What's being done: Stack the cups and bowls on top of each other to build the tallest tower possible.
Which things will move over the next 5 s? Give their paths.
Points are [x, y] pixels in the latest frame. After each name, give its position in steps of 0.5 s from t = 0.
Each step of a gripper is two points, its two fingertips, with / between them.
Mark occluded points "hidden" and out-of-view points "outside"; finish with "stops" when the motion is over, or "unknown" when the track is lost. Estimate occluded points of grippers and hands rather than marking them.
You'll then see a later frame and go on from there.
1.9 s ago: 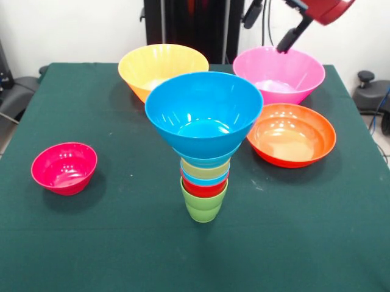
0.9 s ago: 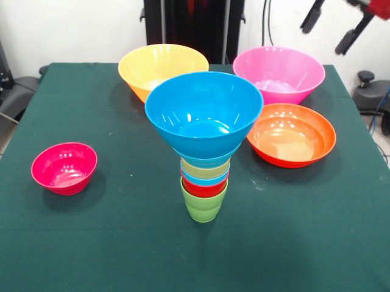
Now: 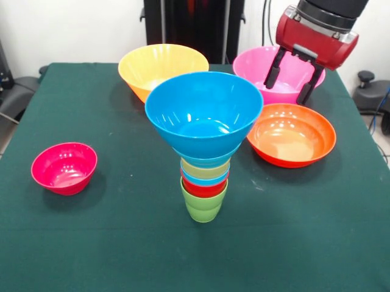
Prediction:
gripper: [298, 104]/[274, 91] [298, 104]/[275, 91] [305, 104]/[282, 92] [301, 111]/[278, 99] [287, 113]/[266, 102] [288, 105]/[269, 93] [294, 105]/[276, 94] [318, 108]/[300, 98] [354, 124]/[333, 113] [375, 146]/[351, 135] [367, 156]/[344, 145]

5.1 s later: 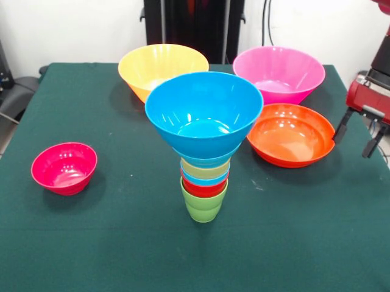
shallow orange bowl: [291, 136] [291, 136] [291, 136] [291, 136] [291, 136] [291, 135] [289, 135] [289, 134] [290, 133] [297, 129] [310, 119]
gripper: [365, 157]/[343, 146] [355, 156]/[334, 145] [353, 156]/[333, 144] [350, 155]/[330, 143] [336, 151]/[318, 139] [334, 150]/[315, 138] [333, 149]/[315, 138] [328, 143]/[327, 143] [328, 143]/[328, 143] [336, 138]/[336, 138] [349, 125]/[349, 125]

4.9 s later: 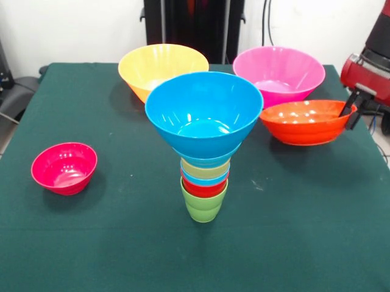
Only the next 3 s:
shallow orange bowl: [308, 122] [317, 108] [330, 92] [345, 59] [363, 22] [380, 2] [359, 0]
gripper: [346, 129]/[346, 129] [360, 114]/[360, 114] [376, 96]/[376, 96] outside outside outside outside

